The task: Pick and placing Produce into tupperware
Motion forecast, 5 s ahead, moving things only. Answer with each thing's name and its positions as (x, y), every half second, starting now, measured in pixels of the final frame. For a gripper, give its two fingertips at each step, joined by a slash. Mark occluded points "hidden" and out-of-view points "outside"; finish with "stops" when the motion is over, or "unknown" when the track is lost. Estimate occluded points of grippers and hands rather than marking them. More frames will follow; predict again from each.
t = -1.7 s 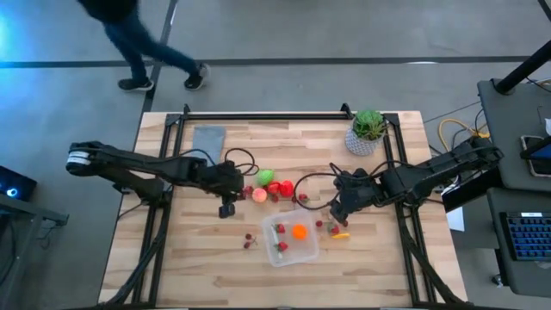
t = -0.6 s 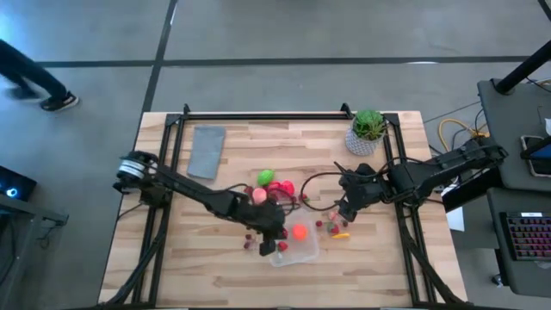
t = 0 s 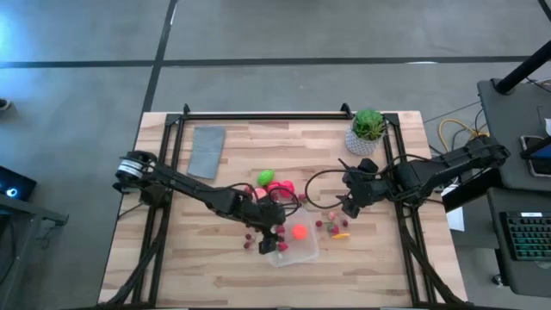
robot's left gripper: (282, 224)/(283, 238) (247, 193)/(251, 208) (236, 188)/(239, 202) stops
robot's right gripper: (337, 195)/(345, 179) (337, 195)/(345, 178) (344, 214)/(350, 197) (354, 238)/(357, 220) (347, 248)/(348, 233) (343, 245)/(344, 232) (342, 241)/(341, 228) (342, 240)/(342, 229) (341, 238)/(341, 232) (341, 237)/(341, 234) (335, 245)/(335, 242)

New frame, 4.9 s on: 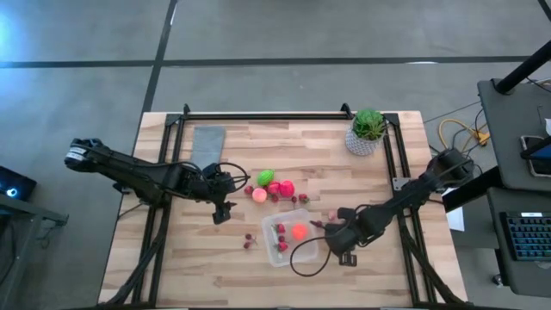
robot's left gripper: (234, 188)/(237, 203) (234, 188)/(237, 203) (234, 187)/(238, 201) (234, 187)/(237, 202) (234, 188)/(238, 203) (241, 183)/(243, 198) (246, 184)/(247, 197) (251, 186)/(251, 199) (252, 188)/(252, 197) (251, 189)/(251, 196) (247, 189)/(247, 196)
robot's right gripper: (338, 243)/(338, 240) (318, 242)/(318, 240) (295, 247)/(295, 244) (289, 248)/(288, 239) (308, 227)/(310, 214) (330, 214)/(335, 203) (342, 207)/(349, 199) stops

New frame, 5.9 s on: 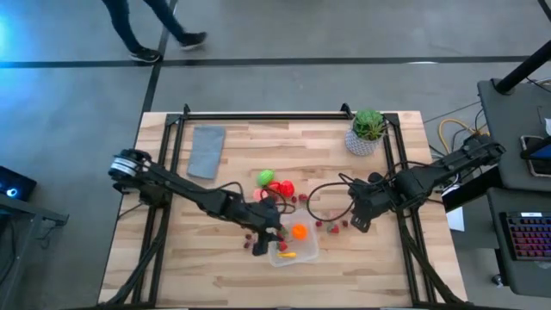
dark red cherry: (345, 223) (345, 223) (345, 223) (345, 223) (345, 223) hidden hidden hidden (325, 221) (310, 226) hidden
robot's left gripper: (284, 231)/(284, 238) (285, 226)/(285, 240) (260, 207)/(262, 222) (238, 192)/(241, 206) (233, 190)/(237, 205) stops
robot's right gripper: (351, 211)/(356, 200) (357, 210)/(361, 199) (351, 221)/(354, 210) (347, 227)/(350, 216) (346, 228)/(349, 218) (344, 229)/(348, 219) (344, 224)/(346, 218) (343, 222)/(345, 218) (331, 220)/(332, 216) (306, 233)/(307, 229) (304, 247)/(306, 238)

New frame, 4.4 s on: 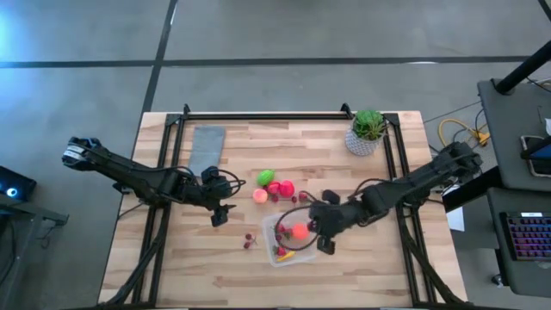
dark red cherry: (310, 226) hidden hidden (308, 246) stops
dark red cherry: (249, 237) (249, 237) (249, 237) (249, 237) (249, 237) (249, 237) (249, 237) hidden hidden hidden (275, 227)
robot's left gripper: (233, 190)/(236, 205) (233, 190)/(236, 205) (234, 200)/(235, 214) (246, 220)/(246, 235) (252, 230)/(252, 244) (251, 228)/(252, 243) (251, 231)/(251, 240) (250, 232)/(250, 240) (250, 233)/(250, 238) (256, 229)/(256, 232) (273, 224)/(273, 228)
robot's right gripper: (310, 229)/(310, 224) (306, 247)/(307, 239) (301, 240)/(304, 226) (307, 215)/(313, 202) (317, 213)/(322, 200) (317, 211)/(323, 198) (318, 211)/(324, 198) (320, 211)/(326, 198) (321, 211)/(326, 198) (321, 211)/(326, 198) (324, 208)/(330, 195)

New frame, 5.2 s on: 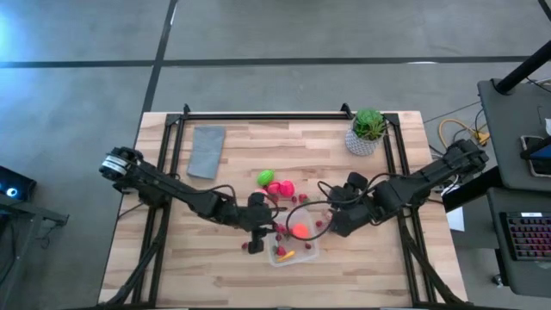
red strawberry: (333, 228) (333, 228) (333, 228) hidden hidden hidden hidden hidden hidden (309, 225) (299, 239)
robot's left gripper: (277, 225)/(277, 230) (277, 220)/(279, 232) (249, 221)/(251, 233) (242, 223)/(243, 235) (243, 220)/(244, 232) (244, 218)/(245, 230) stops
robot's right gripper: (329, 208)/(335, 195) (341, 206)/(346, 193) (351, 225)/(356, 212) (341, 235)/(345, 223) (337, 236)/(340, 223) (329, 235)/(332, 222) (330, 236)/(333, 223) (331, 234)/(333, 226) (330, 233)/(332, 226) (310, 228)/(312, 219) (299, 240)/(301, 229)

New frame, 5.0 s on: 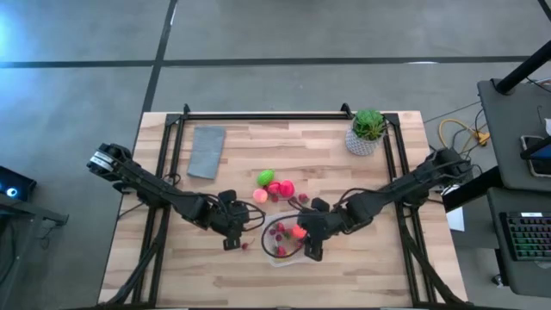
dark red cherry: (244, 246) (244, 246) hidden hidden hidden hidden hidden hidden hidden (278, 231) (280, 233)
robot's left gripper: (245, 216)/(246, 228) (243, 241)/(242, 253) (247, 246)/(246, 258) (247, 239)/(247, 251) (246, 240)/(246, 251) (247, 241)/(247, 252) (247, 243)/(247, 249) (250, 242)/(250, 246) (276, 227)/(276, 231) (282, 226)/(284, 235) (273, 220)/(275, 232)
robot's right gripper: (299, 240)/(301, 229) (305, 230)/(311, 215) (314, 224)/(319, 209) (316, 224)/(321, 208) (316, 223)/(321, 208) (316, 223)/(321, 208) (316, 223)/(321, 208) (317, 221)/(322, 206) (336, 199)/(343, 186) (349, 200)/(356, 187) (340, 210)/(345, 196)

